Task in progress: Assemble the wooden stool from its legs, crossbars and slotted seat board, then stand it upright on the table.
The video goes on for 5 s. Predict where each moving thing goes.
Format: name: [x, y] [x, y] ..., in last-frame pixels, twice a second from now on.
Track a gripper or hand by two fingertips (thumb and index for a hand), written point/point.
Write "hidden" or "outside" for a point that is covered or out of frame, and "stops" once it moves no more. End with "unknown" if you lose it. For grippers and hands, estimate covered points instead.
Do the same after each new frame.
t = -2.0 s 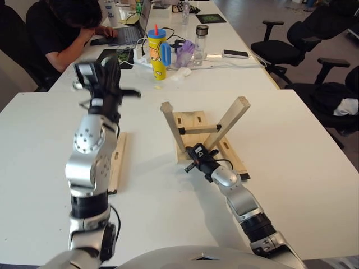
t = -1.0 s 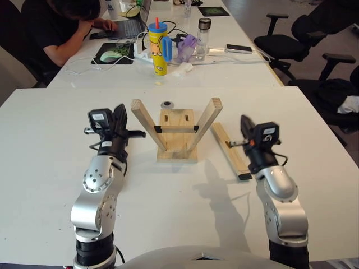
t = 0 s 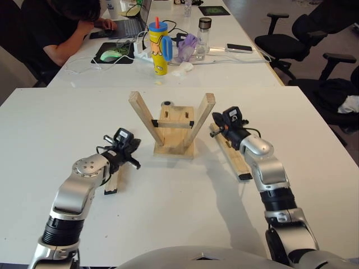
wooden seat board with two legs and crossbar: [174, 127] [155, 135] [147, 138] [156, 134] [171, 133] [174, 133] stops
short wooden crossbar with black ends: hidden [104, 165] [104, 165] [103, 165] [103, 165] [103, 165] [103, 165] [104, 165] [106, 163] [103, 164] [128, 147]
left gripper: [138, 139]/[141, 140] [148, 178]/[151, 180] [150, 185]/[152, 187] [147, 157]/[149, 159] [151, 136]/[153, 138] [99, 114]/[106, 115] [92, 147]/[107, 147] [94, 154]/[109, 153] [96, 162]/[109, 161] [97, 165]/[108, 164] [123, 147]/[132, 150]
right gripper: [212, 114]/[215, 113] [193, 127]/[195, 125] [185, 134]/[187, 132] [185, 149]/[186, 147] [168, 163]/[168, 161] [178, 141]/[180, 138] [192, 131]/[197, 128] [195, 134]/[201, 131] [193, 136]/[199, 134] [193, 137]/[198, 134] [193, 129]/[197, 127]
human hand on the left: [89, 22]/[93, 21] [91, 22]/[94, 21] [89, 18]/[92, 17] [96, 26]/[100, 26] [101, 30]/[104, 31] [100, 30]/[104, 31] [101, 29]/[105, 30] [100, 29]/[104, 31] [100, 29]/[104, 31] [101, 29]/[105, 31] [90, 23]/[95, 25]

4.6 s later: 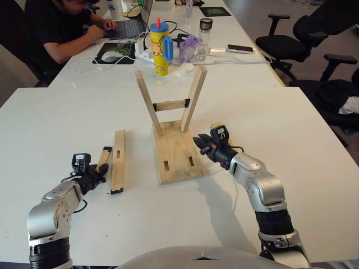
short wooden crossbar with black ends: [102, 164] [134, 142] [162, 130] [175, 130] [180, 131] [206, 133] [242, 129] [240, 131] [239, 132] stops
left gripper: [97, 165]/[107, 164] [129, 142]/[138, 146] [157, 128]/[166, 135] [171, 128]/[179, 135] [169, 126]/[179, 133] [158, 116]/[171, 122] [153, 110]/[167, 115] [154, 111]/[169, 116] [156, 112]/[170, 117] stops
right gripper: [193, 137]/[198, 134] [193, 127]/[197, 125] [190, 117]/[193, 116] [185, 111]/[189, 109] [190, 112]/[193, 110] [216, 116]/[219, 113] [251, 112]/[256, 110] [248, 115]/[252, 112] [247, 116]/[251, 113] [246, 116]/[250, 114] [243, 118]/[247, 116]
human hand on the left: [101, 29]/[105, 31] [87, 21]/[93, 23] [79, 16]/[86, 18] [79, 16]/[86, 18] [79, 16]/[87, 19] [80, 16]/[87, 19] [80, 17]/[86, 19] [84, 19]/[88, 19] [87, 21]/[91, 20] stops

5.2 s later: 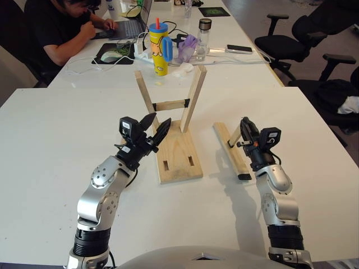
short wooden crossbar with black ends: [237, 133] [237, 132] [240, 132] [236, 133] [233, 130] [233, 130] [236, 130] [235, 129] [229, 129] [232, 130] [255, 100]
slotted wooden leg: [232, 151] [232, 151] [233, 151] [231, 151] [229, 147] [229, 147] [230, 147] [229, 147] [226, 146] [229, 147] [239, 114]
left gripper: [156, 113]/[171, 118] [156, 112]/[171, 118] [156, 113]/[172, 118] [156, 109]/[172, 114] [156, 105]/[172, 110] [156, 105]/[172, 110] [156, 106]/[172, 110] [154, 106]/[171, 111] [152, 109]/[169, 115] [155, 111]/[170, 117] [159, 112]/[173, 118]
right gripper: [242, 119]/[246, 117] [241, 118]/[251, 118] [270, 31]/[277, 30] [241, 86]/[244, 85] [251, 56]/[255, 55] [245, 66]/[249, 65] [240, 80]/[244, 79] [247, 88]/[251, 87] [243, 155]/[252, 152] [227, 150]/[242, 146] [235, 121]/[249, 122]
human hand on the left: [88, 23]/[91, 22] [87, 22]/[90, 21] [89, 22]/[93, 21] [89, 24]/[92, 23] [88, 23]/[92, 22] [91, 24]/[94, 24] [98, 29]/[102, 30] [95, 29]/[99, 31] [90, 30]/[94, 32] [82, 20]/[88, 18] [82, 18]/[87, 17]

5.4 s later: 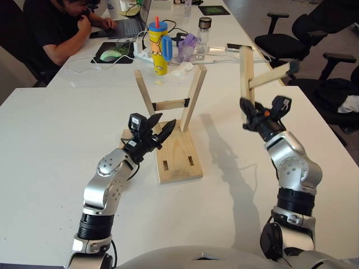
wooden seat board with two legs and crossbar: [174, 133] [174, 133] [174, 133] [174, 133] [174, 133] [174, 133] [174, 132] [174, 125] stops
short wooden crossbar with black ends: [273, 75] [255, 58] [236, 98] [226, 112] [202, 116] [177, 121] [160, 123] [170, 114] [176, 117] [181, 125] [187, 131]
slotted wooden leg: [247, 87] [213, 81] [206, 129] [200, 142] [176, 142] [151, 142] [134, 140] [143, 129] [149, 128] [154, 132] [161, 136]
left gripper: [163, 113]/[176, 119] [171, 116]/[181, 120] [170, 112]/[175, 112] [173, 117]/[178, 119] [154, 120]/[159, 123] [135, 123]/[140, 127] [123, 123]/[128, 129] [135, 111]/[143, 122] [144, 112]/[152, 125] [150, 118]/[159, 131] [157, 122]/[167, 137]
right gripper: [241, 99]/[255, 102] [221, 103]/[229, 100] [219, 146]/[225, 137] [216, 159]/[220, 149] [208, 169]/[211, 154] [199, 178]/[202, 159] [191, 183]/[194, 161] [186, 168]/[193, 149] [183, 153]/[193, 141] [182, 150]/[192, 142] [181, 157]/[190, 147]
human hand on the left: [82, 16]/[87, 16] [81, 17]/[88, 17] [79, 16]/[85, 17] [79, 16]/[85, 18] [81, 18]/[86, 19] [83, 20]/[87, 20] [84, 22]/[88, 20] [84, 23]/[88, 22] [84, 24]/[87, 23] [86, 27]/[90, 26] [90, 31]/[94, 31]
human hand on the right: [107, 27]/[114, 29] [108, 28]/[115, 29] [108, 28]/[115, 29] [108, 29]/[115, 30] [108, 28]/[115, 29] [109, 28]/[115, 29] [109, 28]/[115, 29] [108, 28]/[115, 29] [108, 28]/[115, 29] [110, 30]/[117, 32] [113, 34]/[119, 36]

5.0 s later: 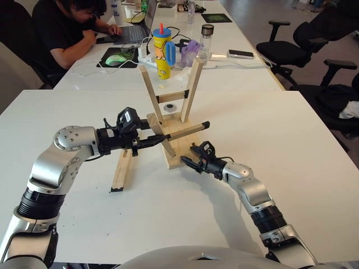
wooden seat board with two legs and crossbar: [174, 123] [174, 123] [173, 123] [173, 123] [173, 121] [172, 119] [166, 120] [163, 121] stops
short wooden crossbar with black ends: [187, 131] [187, 132] [187, 132] [188, 132] [188, 131] [187, 131] [169, 135] [157, 137] stops
slotted wooden leg: [161, 136] [162, 136] [161, 136] [162, 135] [162, 135] [161, 134] [140, 133] [127, 133] stops
slotted wooden leg: [123, 161] [122, 161] [122, 161] [123, 162] [122, 161] [122, 161] [122, 160] [122, 156] [121, 150] [89, 96] [112, 3]
left gripper: [157, 122]/[167, 137] [155, 161]/[162, 174] [133, 94]/[144, 107] [147, 76]/[166, 86] [111, 105]/[141, 108] [88, 139]/[124, 138] [100, 158]/[131, 158] [106, 161]/[129, 161] [110, 155]/[126, 155] [82, 109]/[96, 106] [104, 0]/[119, 0]
right gripper: [181, 157]/[190, 147] [177, 157]/[186, 147] [175, 156]/[184, 146] [175, 156]/[184, 146] [186, 153]/[197, 142] [198, 157]/[207, 146] [189, 166]/[196, 155] [193, 160]/[201, 150] [211, 143]/[223, 137] [225, 132]/[238, 129] [220, 123]/[231, 121]
human hand on the left: [90, 31]/[94, 31] [88, 33]/[91, 33] [94, 32]/[98, 34] [99, 36]/[103, 38] [98, 33]/[103, 35] [97, 29]/[102, 31] [98, 29]/[102, 30] [94, 26]/[98, 27] [86, 20]/[91, 20] [82, 17]/[87, 17] [84, 23]/[88, 22]
human hand on the right: [113, 34]/[119, 36] [111, 36]/[118, 37] [110, 35]/[117, 36] [111, 37]/[117, 38] [109, 32]/[116, 33] [106, 29]/[112, 30] [106, 29]/[112, 30] [107, 29]/[114, 30] [108, 28]/[115, 29] [108, 28]/[115, 29] outside

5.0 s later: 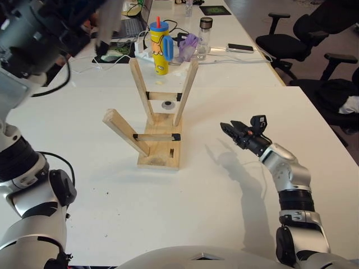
wooden seat board with two legs and crossbar: [163, 121] [163, 121] [163, 121] [163, 121] [163, 121] [163, 121] [162, 121] [161, 122] [160, 123] [157, 124] [155, 124]
short wooden crossbar with black ends: [157, 137] hidden [157, 137] [157, 137] [157, 137] [157, 137] [156, 137] [156, 138] [154, 138] [151, 138] [149, 137]
slotted wooden leg: [112, 3] [245, 90] [238, 126] [233, 140] [224, 125] [208, 127] [199, 129] [192, 131] [185, 132] [181, 133] [177, 133]
left gripper: [104, 0]/[119, 0] [206, 111]/[219, 119] [205, 137]/[215, 149] [204, 147]/[213, 160] [177, 163]/[187, 179] [165, 163]/[174, 177] [164, 161]/[173, 175] [164, 161]/[174, 175] [166, 158]/[177, 173] [172, 154]/[183, 170] [176, 150]/[187, 167]
right gripper: [220, 123]/[231, 121] [259, 120]/[242, 115] [266, 114]/[245, 112] [255, 116]/[241, 115] [233, 110]/[230, 105] [211, 117]/[213, 109] [198, 124]/[200, 114] [188, 130]/[189, 117] [179, 134]/[181, 119] [174, 134]/[175, 120] [169, 134]/[171, 120]
human hand on the left: [84, 23]/[88, 22] [79, 15]/[85, 16] [82, 18]/[87, 17] [84, 19]/[88, 19] [84, 20]/[89, 19] [84, 20]/[88, 19] [84, 21]/[88, 21] [84, 23]/[88, 22] [84, 25]/[88, 24] [85, 30]/[89, 29] [86, 33]/[90, 33]
human hand on the right: outside [107, 28]/[114, 29] [108, 28]/[115, 29] [108, 28]/[115, 29] [109, 28]/[116, 29] [108, 28]/[114, 29] [107, 29]/[114, 30] [108, 30]/[114, 31] [107, 32]/[114, 33] [107, 35]/[113, 36] [106, 38]/[113, 39]

